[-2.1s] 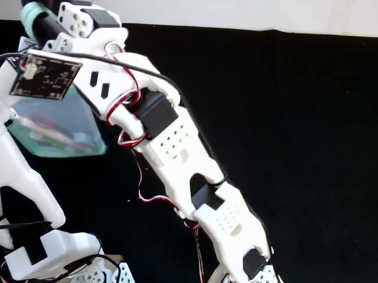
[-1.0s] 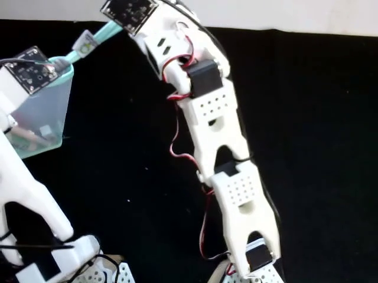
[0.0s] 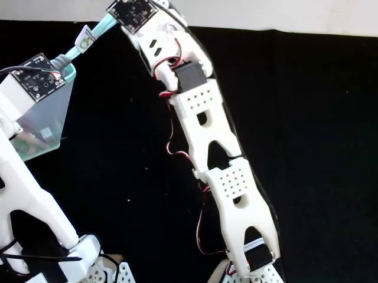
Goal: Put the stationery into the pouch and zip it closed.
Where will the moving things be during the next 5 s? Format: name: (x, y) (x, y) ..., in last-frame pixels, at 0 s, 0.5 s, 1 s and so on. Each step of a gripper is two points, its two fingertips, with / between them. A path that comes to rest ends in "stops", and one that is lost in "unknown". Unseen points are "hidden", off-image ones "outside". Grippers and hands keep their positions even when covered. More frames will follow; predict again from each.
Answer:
translucent mint zipper pouch: (34, 113) (46, 108) (77, 95) (306, 82) (341, 77) (298, 80) (257, 83) (243, 85) (229, 88) (217, 89) (212, 88)
orange pen: (25, 137) (37, 129) (66, 108) hidden hidden hidden hidden hidden hidden (221, 95) (217, 94)
green and white glue stick: (20, 146) (27, 138) (43, 116) hidden hidden hidden hidden hidden hidden (201, 115) (197, 114)
white eraser: (47, 134) (47, 134) hidden hidden hidden hidden hidden hidden hidden (229, 101) (228, 101)
left gripper: (34, 100)/(37, 104) (34, 100)/(37, 104) outside outside outside outside (17, 96)/(58, 120) (59, 88)/(101, 112) (101, 80)/(144, 104) (138, 74)/(180, 97) (157, 76)/(185, 92)

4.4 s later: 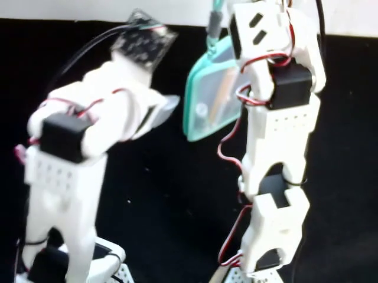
translucent mint zipper pouch: (217, 90) (213, 88) (209, 87) (205, 87) (202, 95) (200, 107) (194, 110) (167, 106) (148, 65) (192, 114) (202, 143)
orange pen: (222, 96) (217, 94) (213, 93) (209, 93) (206, 103) (202, 117) (198, 119) (167, 117) (150, 72) (177, 104) (193, 136)
green and white glue stick: (201, 115) (198, 115) (195, 114) (191, 115) (187, 121) (180, 132) (177, 135) (145, 131) (126, 94) (153, 124) (174, 149)
white eraser: (229, 101) (228, 101) (227, 101) (225, 101) (222, 109) (217, 123) (214, 126) (173, 133) (146, 93) (157, 108) (180, 120)
left gripper: (135, 74)/(179, 98) (153, 75)/(184, 93) (172, 77)/(188, 87) (186, 81)/(191, 85) (182, 91)/(187, 95) (178, 98)/(183, 102) (174, 100)/(179, 104) (158, 91)/(163, 96) (148, 51)/(152, 55) (121, 55)/(165, 70) (83, 83)/(150, 96)
right gripper: outside outside outside outside outside (332, 3)/(337, 2) (316, 31)/(321, 27) (266, 68)/(273, 62) (235, 78)/(273, 62) (240, 85)/(282, 67) (259, 91)/(307, 80)

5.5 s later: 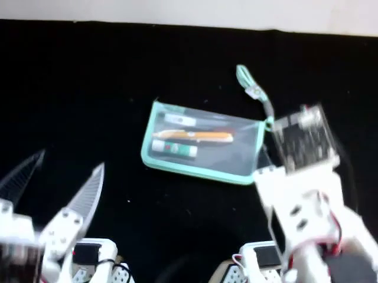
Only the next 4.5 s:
left gripper: (44, 150)/(103, 163) (30, 178)/(81, 178) (15, 206)/(58, 192) (14, 172)/(26, 168) (44, 175)/(49, 175) (71, 182)/(76, 182) (93, 185)/(97, 186) stops
right gripper: (263, 146)/(310, 130) (262, 156)/(307, 141) (260, 167)/(303, 152) (263, 169)/(290, 163) (268, 176)/(277, 175) (275, 183)/(279, 183) (268, 185)/(272, 185) stops

